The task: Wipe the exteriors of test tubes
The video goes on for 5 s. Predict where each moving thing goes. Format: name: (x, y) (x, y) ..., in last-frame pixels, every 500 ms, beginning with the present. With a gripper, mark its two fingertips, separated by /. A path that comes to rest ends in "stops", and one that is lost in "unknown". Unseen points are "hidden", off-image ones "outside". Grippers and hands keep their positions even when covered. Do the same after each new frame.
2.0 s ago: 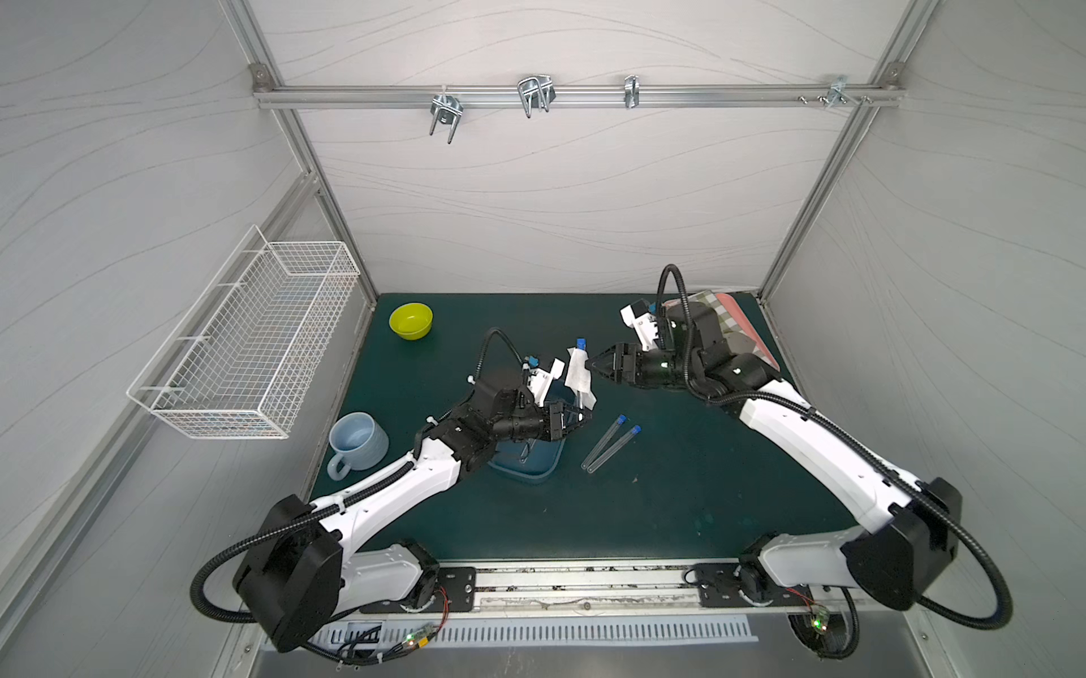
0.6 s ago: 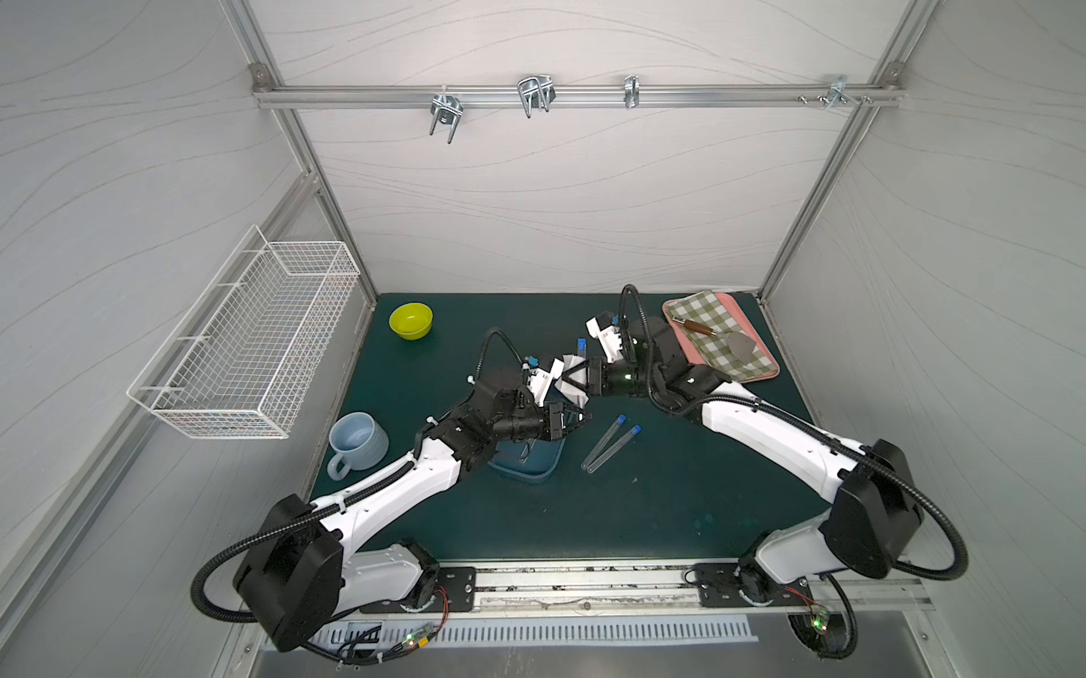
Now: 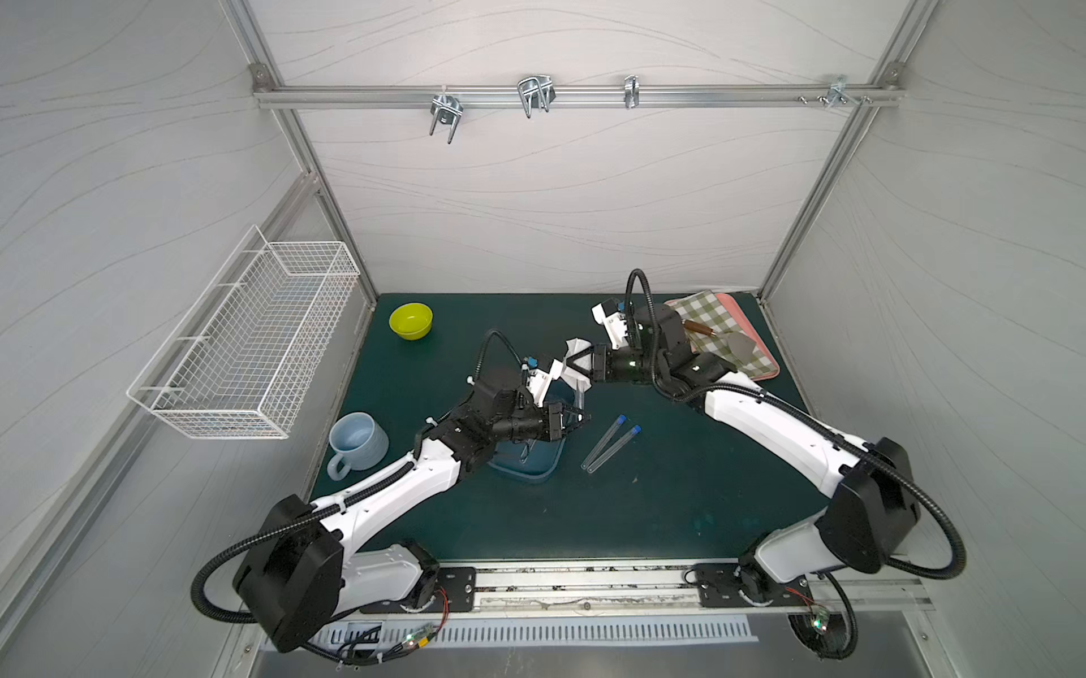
white wipe: (577, 363) (576, 357) (575, 352) (575, 353) (574, 368) (573, 377) (573, 369) (572, 385) (587, 385) (585, 419) (581, 424)
blue-capped test tube: (579, 380) (579, 378) (579, 377) (579, 376) (578, 379) (577, 382) (576, 381) (575, 383) (594, 373) (592, 407) (587, 416)
left gripper: (584, 414)/(582, 424) (584, 413)/(583, 423) (584, 412)/(584, 422) (583, 412)/(583, 422) (581, 414)/(581, 424) (582, 416)/(581, 426) (583, 414)/(581, 424) (580, 415)/(579, 425) (562, 407)/(562, 420) (563, 370)/(560, 383) (573, 375)/(570, 388)
right gripper: (565, 356)/(565, 363) (566, 351)/(566, 357) (567, 345)/(567, 352) (567, 346)/(567, 353) (563, 366)/(563, 373) (560, 379)/(560, 386) (562, 370)/(562, 376) (562, 393)/(562, 400) (580, 385)/(580, 392) (579, 422)/(580, 429) (574, 428)/(576, 434)

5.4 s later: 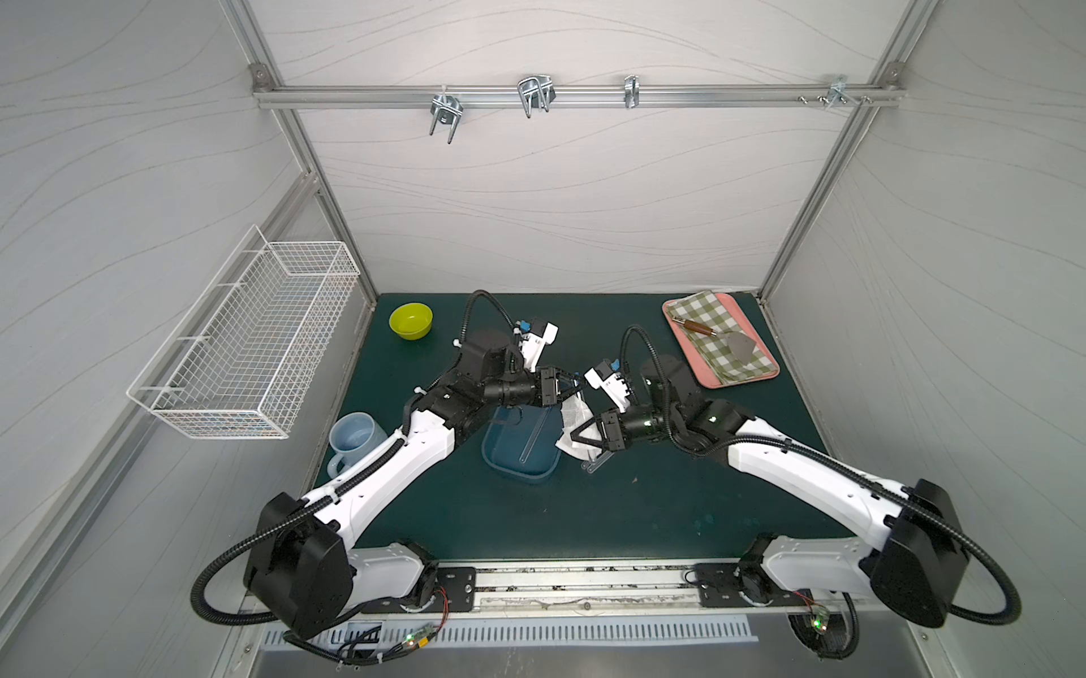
white wipe: (577, 429) (577, 421) (576, 420) (576, 447) (593, 449) (622, 425) (642, 421) (649, 427) (656, 434) (662, 443) (669, 455)
blue-capped test tube: (584, 424) (583, 424) (581, 425) (576, 423) (568, 418) (559, 414) (542, 410) (532, 416) (522, 423) stops
left gripper: (580, 380)/(579, 392) (580, 381)/(578, 392) (578, 384)/(576, 395) (573, 382)/(571, 392) (567, 375)/(565, 385) (561, 372)/(560, 382) (549, 370)/(549, 379) (539, 379)/(544, 385) (529, 388)/(538, 391) (520, 392)/(534, 394) (531, 395)/(534, 403)
right gripper: (570, 432)/(572, 439) (570, 421)/(571, 427) (569, 418)/(569, 425) (571, 449)/(572, 456) (588, 447)/(589, 454) (617, 422)/(618, 429) (637, 418)/(637, 425) (644, 425)/(644, 432) (651, 432)/(651, 438) (657, 439)/(657, 446) (661, 439)/(663, 446)

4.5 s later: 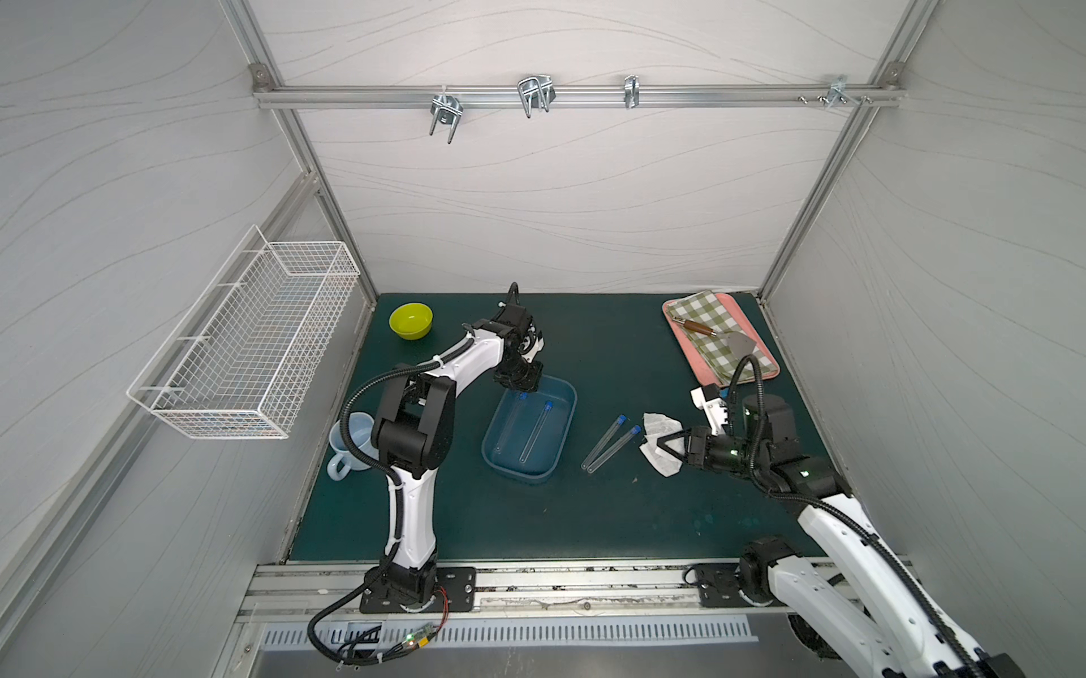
white wipe: (662, 442) (668, 454) (676, 464) (695, 462) stops
left gripper: (519, 392)/(535, 393) (530, 395)/(534, 402) (541, 399)/(534, 411) (548, 407)/(540, 420) (550, 410)/(542, 424) (545, 415)/(538, 429) (542, 426)/(535, 439) (545, 427)/(538, 441) (547, 427)/(540, 441) (548, 426)/(541, 439) (574, 430)/(567, 443)
right gripper: (657, 439)/(657, 446) (660, 439)/(662, 446) (665, 438)/(669, 446) (678, 430)/(687, 446) (672, 424)/(679, 440) (635, 424)/(639, 437) (626, 420)/(636, 432) (623, 420)/(634, 430) (622, 420)/(631, 427) (618, 420)/(626, 426) (620, 399)/(626, 405)

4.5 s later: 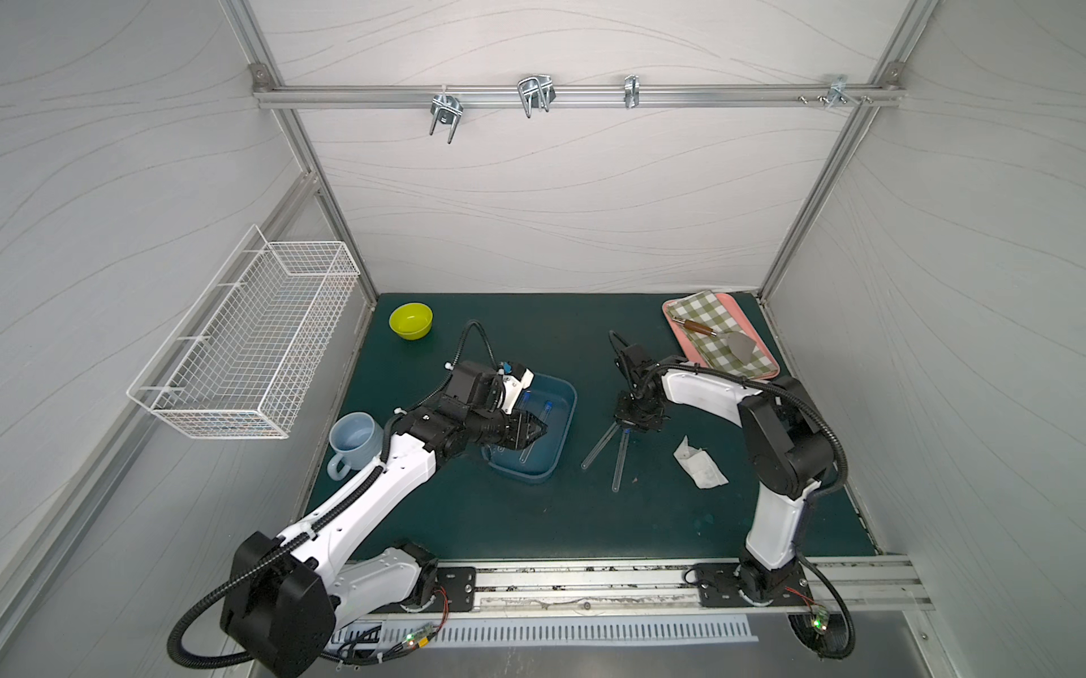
white wipe: (699, 464) (699, 464) (699, 464) (699, 464) (699, 464) (699, 464) (699, 464) (699, 465) (680, 457) (674, 451) (685, 456)
blue-capped test tube: (621, 458) (620, 438) (620, 418) (617, 409) (616, 408) (598, 408) (590, 408) stops
left gripper: (548, 425)/(541, 439) (576, 430)/(569, 443) (603, 435)/(596, 447) (619, 435)/(614, 447) (621, 434)/(617, 444) (601, 437)/(596, 447) (589, 437)/(584, 447) stops
right gripper: (618, 420)/(626, 425) (620, 398)/(626, 404) (623, 375)/(626, 382) (622, 366)/(624, 373) (621, 365)/(623, 373) (650, 367)/(653, 378) (662, 406)/(666, 420) (667, 447)/(673, 462) (665, 448)/(672, 455) (682, 442)/(689, 451) (678, 411)/(683, 424)

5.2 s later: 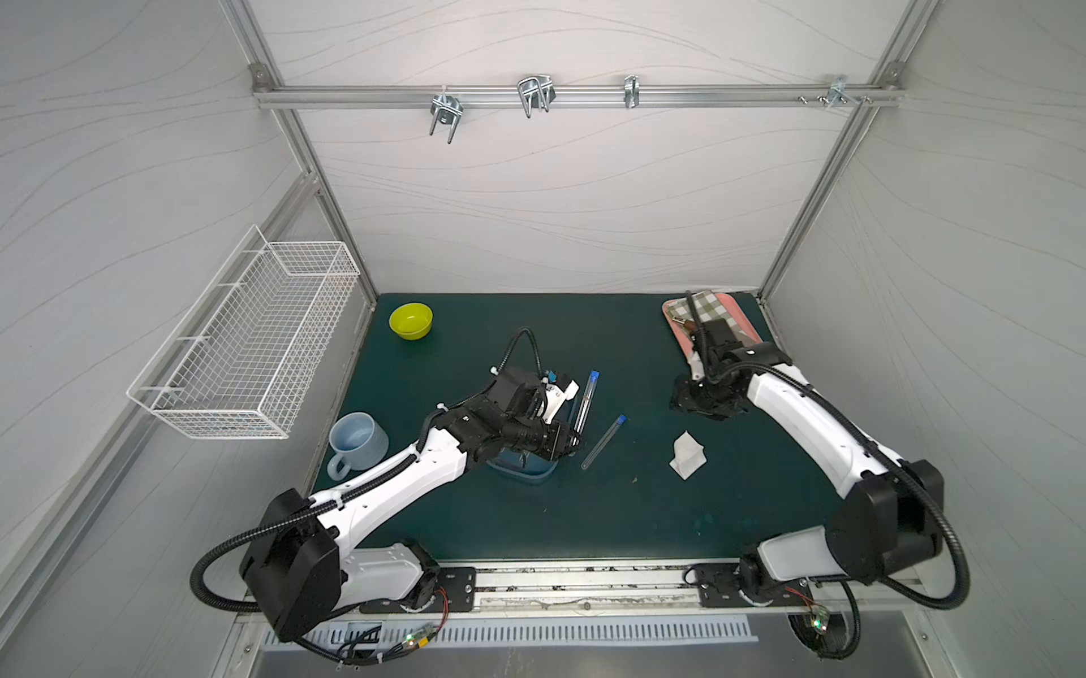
white wipe: (685, 456) (686, 456) (686, 455) (677, 445) (656, 414) (608, 405) (596, 397) stops
left gripper: (580, 437)/(575, 447) (579, 441)/(573, 451) (577, 444)/(572, 454) (578, 444)/(573, 454) (587, 439)/(582, 449) (596, 431)/(592, 441) stops
right gripper: (670, 393)/(674, 407) (673, 420)/(680, 428) (674, 441)/(684, 444) (667, 423)/(674, 428) (653, 385)/(654, 392) (605, 380)/(607, 387) (586, 381)/(588, 389) (572, 383)/(574, 392) (562, 386)/(566, 396) (566, 383)/(570, 394) (572, 380)/(575, 392)

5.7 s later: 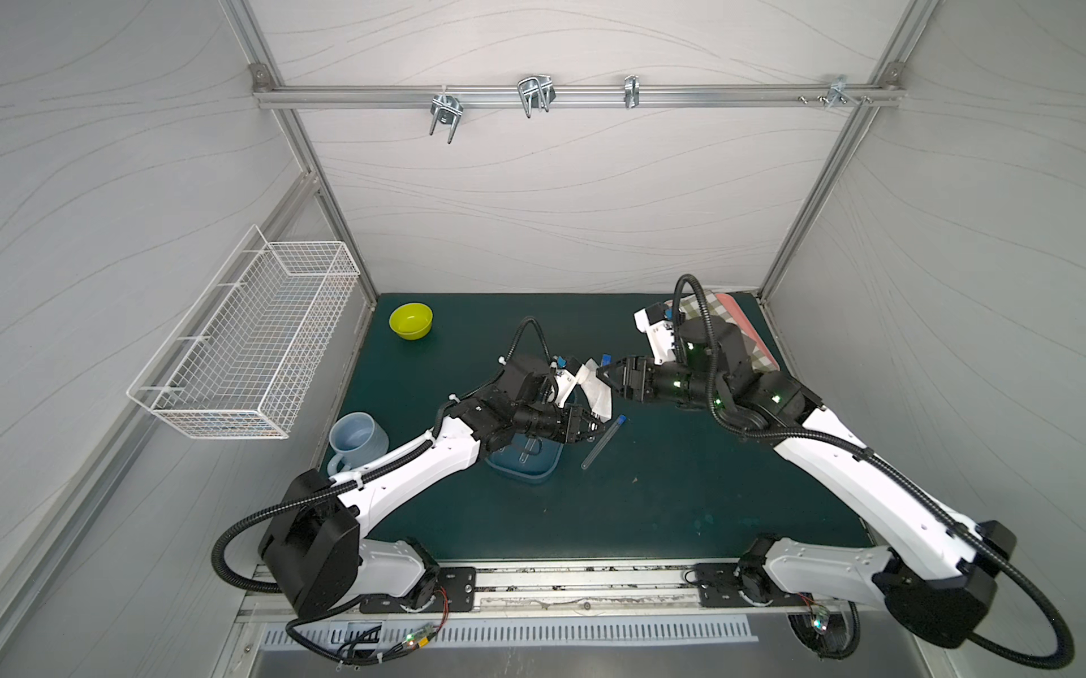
white wipe: (592, 390) (590, 388) (590, 387) (589, 386) (588, 383) (587, 375) (603, 353) (598, 370) stops
right gripper: (597, 370)/(601, 383) (585, 397)/(590, 410) (586, 395)/(591, 407) (592, 395)/(596, 406) (585, 389)/(588, 399) (580, 380)/(582, 386) (592, 359)/(594, 366) (586, 378)/(587, 385) stops

